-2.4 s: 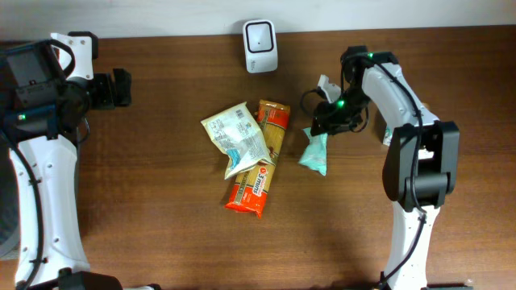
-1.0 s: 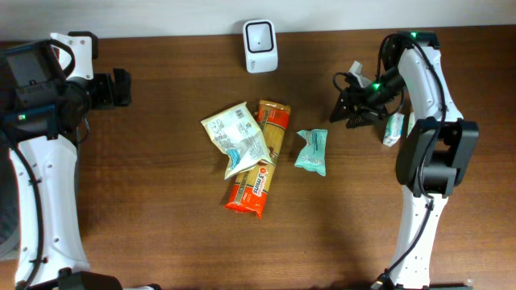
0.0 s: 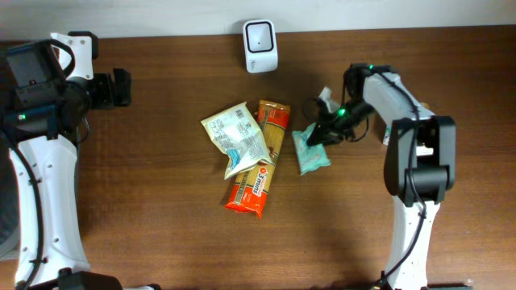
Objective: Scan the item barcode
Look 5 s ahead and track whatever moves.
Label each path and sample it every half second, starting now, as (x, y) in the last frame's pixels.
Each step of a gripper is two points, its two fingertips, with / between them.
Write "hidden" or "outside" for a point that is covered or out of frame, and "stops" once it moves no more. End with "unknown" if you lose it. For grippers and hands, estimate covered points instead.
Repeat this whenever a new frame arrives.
teal wipes packet: (310, 150) (345, 142) (317, 148) (310, 150) (310, 152) (310, 154) (307, 153) (305, 113) (302, 41) (289, 38) hidden
robot's right gripper: (312, 144)/(312, 144) (342, 136)/(348, 134) (304, 129)/(316, 126) (306, 121)/(321, 115) (340, 132)/(354, 132) (316, 133)/(330, 132) (311, 154)/(311, 154) (321, 91)/(322, 91) (319, 37)/(319, 37) (291, 10)/(292, 10) outside

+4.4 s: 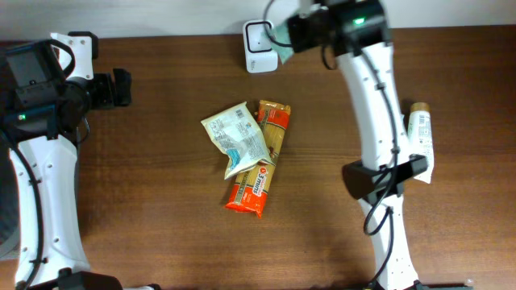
teal wipes packet: (289, 38) hidden hidden (279, 13) (353, 28) (398, 83) (386, 114) (375, 110) stops
pale yellow snack bag: (237, 139) (237, 139) (237, 139) (237, 139) (237, 139) (237, 139) (237, 139) (237, 139) (237, 139) (230, 135) (226, 132)
robot's right gripper: (299, 25)/(299, 25) outside (265, 9)/(266, 9) (266, 11)/(266, 11) (304, 5)/(304, 5) (412, 95)/(412, 95) (409, 100)/(418, 103) (278, 112)/(300, 112) (201, 173)/(218, 169) (231, 178)/(250, 173) (253, 137)/(278, 140)

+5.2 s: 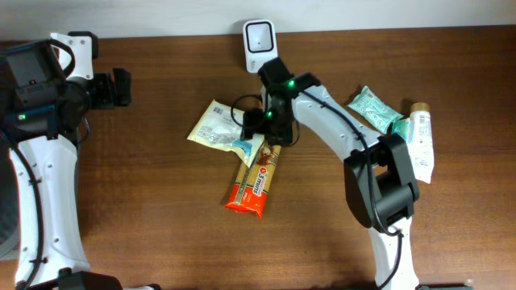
pale yellow snack bag: (226, 131) (255, 131) (275, 133) (277, 131) (287, 107) (291, 95) (293, 74) (266, 2) hidden hidden (279, 2)
robot's right gripper: (241, 140)/(266, 143) (259, 140)/(260, 140) (290, 140)/(306, 140) (282, 139)/(289, 140) (297, 111)/(297, 111) (326, 100)/(326, 100) (312, 65)/(312, 65) outside outside outside outside

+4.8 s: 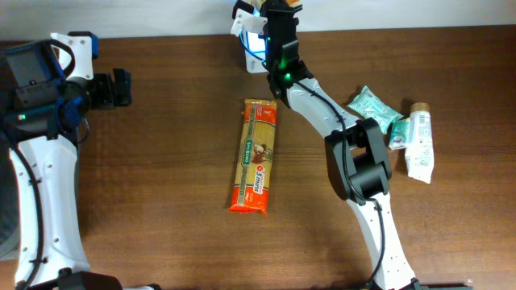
pale yellow snack bag: (278, 2) (281, 2) (298, 16) (366, 81) (412, 135) (413, 139) stops
orange spaghetti packet: (255, 156) (255, 156) (255, 156) (255, 156) (255, 156) (255, 156) (254, 156) (258, 155) (283, 151) (291, 153) (282, 152)
robot's right gripper: outside outside outside (396, 62)/(396, 62) (427, 121)/(451, 131) (315, 105)/(338, 108) (264, 156)/(279, 159) (260, 158)/(261, 158) (303, 127)/(304, 127) (237, 177)/(260, 158) (286, 122)/(309, 116)

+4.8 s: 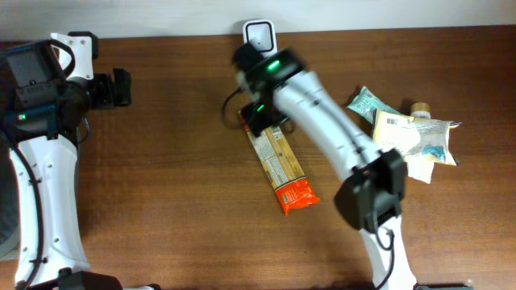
orange spaghetti packet: (277, 158) (290, 144) (304, 131) (307, 130) (294, 147) (286, 158) (262, 150) (246, 145) (245, 145) (259, 144) (266, 146)
robot's right gripper: (254, 134)/(278, 121) (265, 159)/(283, 153) (287, 184)/(306, 180) (296, 89)/(312, 88) (243, 144)/(259, 137) (318, 137)/(338, 138) (310, 147)/(325, 148) (258, 133)/(272, 133) (249, 145)/(267, 144) (251, 143)/(252, 143) (262, 144)/(262, 144)

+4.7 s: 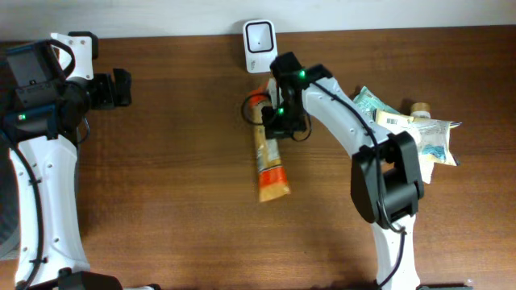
orange spaghetti packet: (268, 143) (265, 148) (262, 154) (258, 159) (260, 144) (279, 77) (273, 49) (267, 20) (258, 11) (246, 14) (284, 45)
robot's right gripper: (271, 135)/(271, 135) (258, 147)/(264, 144) (242, 157)/(256, 150) (248, 144)/(260, 139) (247, 142)/(248, 142) (273, 58)/(274, 58) (245, 34)/(245, 33) outside (237, 4)/(237, 4) (231, 14)/(231, 14) (235, 23)/(235, 23)

